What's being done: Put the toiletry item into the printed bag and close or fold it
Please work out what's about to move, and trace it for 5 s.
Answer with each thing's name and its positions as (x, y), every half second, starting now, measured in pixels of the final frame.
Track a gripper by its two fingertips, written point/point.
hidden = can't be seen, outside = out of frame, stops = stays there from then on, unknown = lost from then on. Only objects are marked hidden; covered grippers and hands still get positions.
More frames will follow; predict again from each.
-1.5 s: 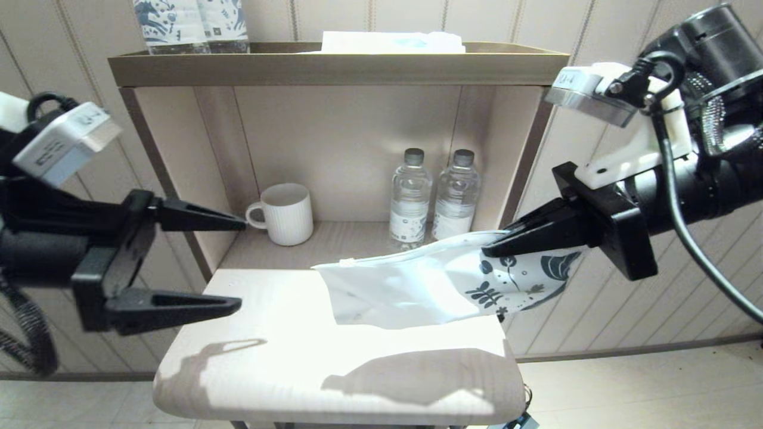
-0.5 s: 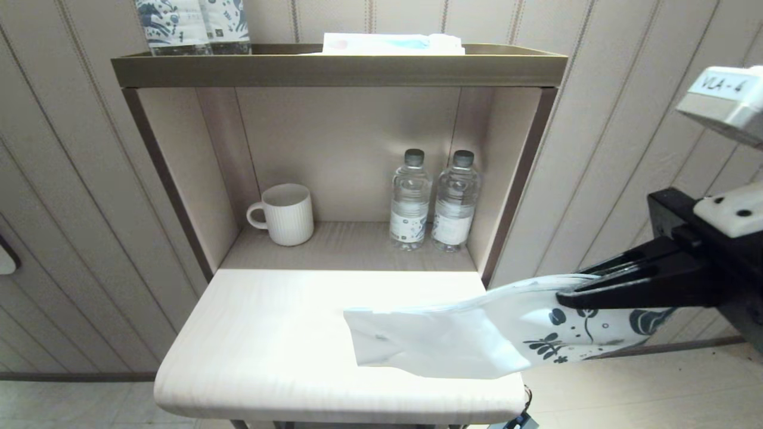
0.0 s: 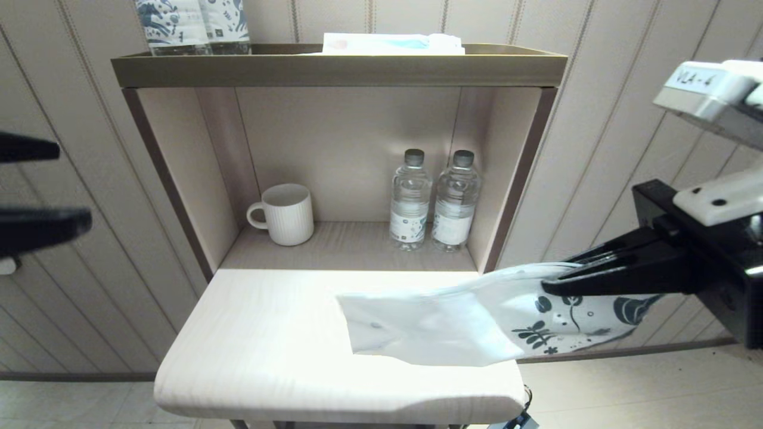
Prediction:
white zip bag with blue floral print: (488, 316) (452, 288) (416, 260) (386, 237) (388, 241) (387, 248) (388, 258) (384, 267) (383, 292) (386, 311) (388, 320)
robot's left gripper: (58, 146)/(96, 213) (227, 226)/(224, 337) (310, 239)/(309, 330) (316, 252)/(316, 340) (320, 242)/(321, 310) (323, 274)/(323, 276) (330, 278)/(330, 280) (331, 285)/(331, 286) (349, 306)/(349, 308) (358, 326)/(358, 329) (358, 334)/(358, 336)
robot's right gripper: (544, 281)/(542, 277) (489, 234)/(488, 231) (438, 212)/(438, 210) (439, 198)/(439, 196) (441, 201)/(441, 199) (441, 202)/(441, 200) (439, 211)/(439, 209) (440, 223)/(439, 196) (403, 212)/(410, 166) (356, 296)/(363, 214) (345, 330)/(351, 232)

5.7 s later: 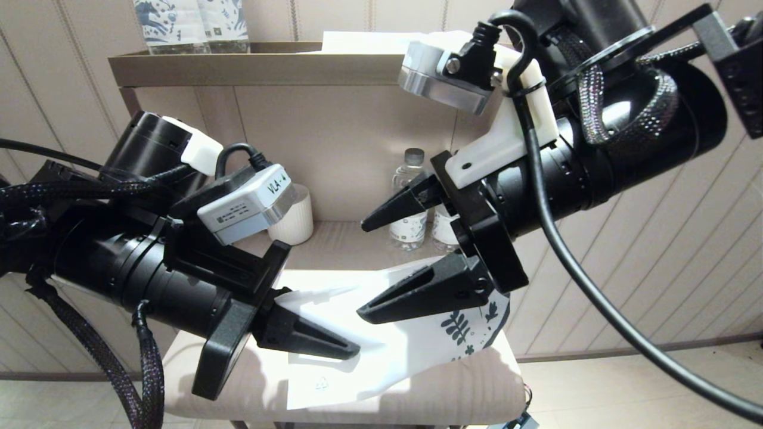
robot's left gripper: (354, 341)/(354, 344) (356, 340)/(355, 342) (350, 343)/(349, 346) (349, 344)/(348, 346) (348, 344)/(347, 346) (348, 343)/(348, 345) (352, 322)/(343, 374) (343, 287)/(337, 373) (323, 269)/(318, 364) (318, 267)/(310, 371) (322, 284)/(318, 336)
robot's right gripper: (358, 319)/(362, 225) (332, 326)/(342, 228) (420, 274)/(410, 211) (423, 311)/(402, 238) (409, 336)/(393, 278) (402, 307)/(401, 303) stops

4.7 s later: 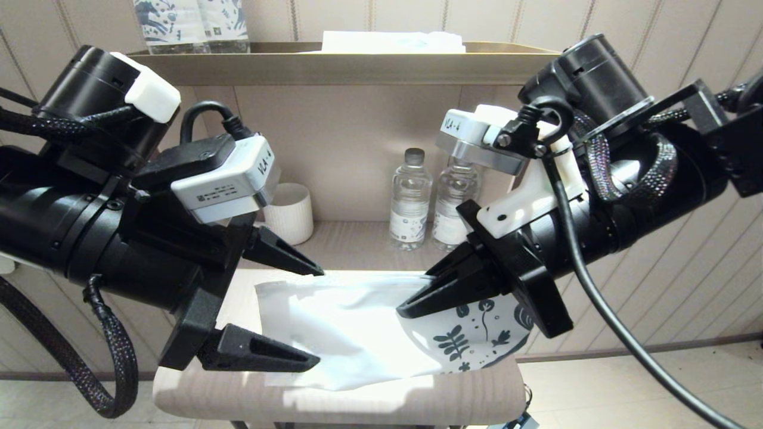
white zip bag with blue floral print: (390, 329) (393, 322) (395, 318) (391, 318) (385, 319) (379, 322) (369, 328) (359, 338) (357, 346) (366, 346) (372, 347)
robot's left gripper: (319, 271)/(313, 355) (323, 310)/(322, 312) (330, 318)/(330, 320) (331, 318)/(331, 321) (330, 324)/(329, 327) (327, 329)/(327, 331) (327, 331)/(327, 334) (328, 344)/(327, 346) (335, 348)/(334, 351) (337, 349)/(337, 352) (342, 344)/(341, 347)
robot's right gripper: (400, 311)/(399, 307) (399, 310)/(398, 306) (399, 309)/(399, 305) (400, 309)/(398, 296) (396, 297)/(395, 293) (388, 292)/(388, 288) (375, 322)/(374, 263) (342, 345)/(344, 247) (319, 379)/(321, 251) (308, 397)/(310, 250) (300, 400)/(304, 252)

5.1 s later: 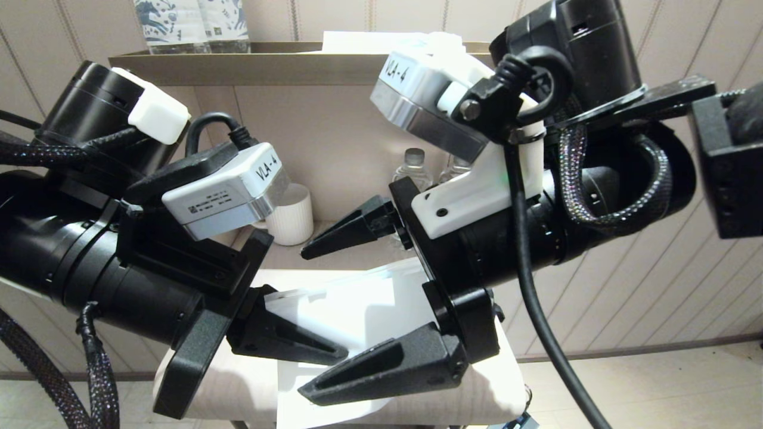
white zip bag with blue floral print: (372, 347) (372, 348) (377, 352) (381, 346) (395, 349) (398, 347) (402, 345) (405, 343) (406, 341) (400, 339) (385, 335)
robot's right gripper: (299, 396)/(303, 253) (304, 342)/(302, 289) (311, 318)/(310, 309) (346, 285)/(346, 278) (392, 288)/(390, 282) (463, 283)/(461, 278) (511, 282)/(509, 276) (535, 280)/(533, 275) (547, 278)/(545, 274) (550, 285)/(544, 269) (558, 308)/(538, 254)

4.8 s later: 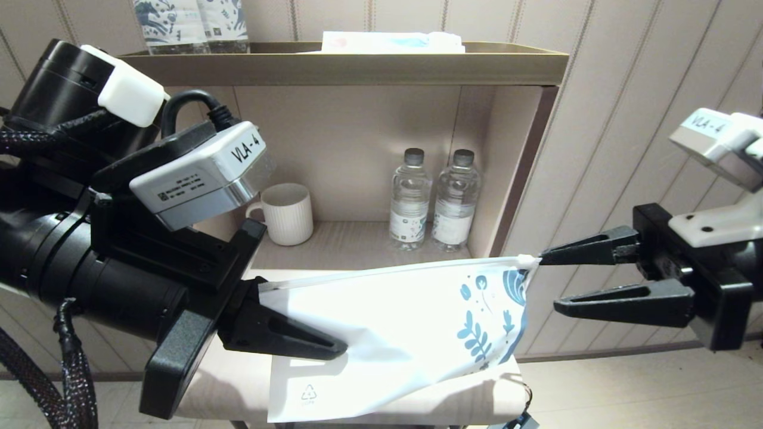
white zip bag with blue floral print: (391, 336) (379, 318) (377, 252) (368, 257) (371, 266) stops
robot's left gripper: (341, 338)/(340, 341) (334, 327)/(334, 330) (361, 259)/(361, 260) (355, 249)/(358, 255) (320, 232)/(336, 258) (223, 295)/(231, 334) (40, 414)/(41, 415) outside outside outside outside
robot's right gripper: (555, 301)/(539, 258) (571, 316)/(548, 252) (577, 315)/(576, 311) (592, 328)/(591, 325) (600, 332)/(599, 329) (632, 345)/(632, 342) (685, 416)/(685, 414) outside outside outside outside

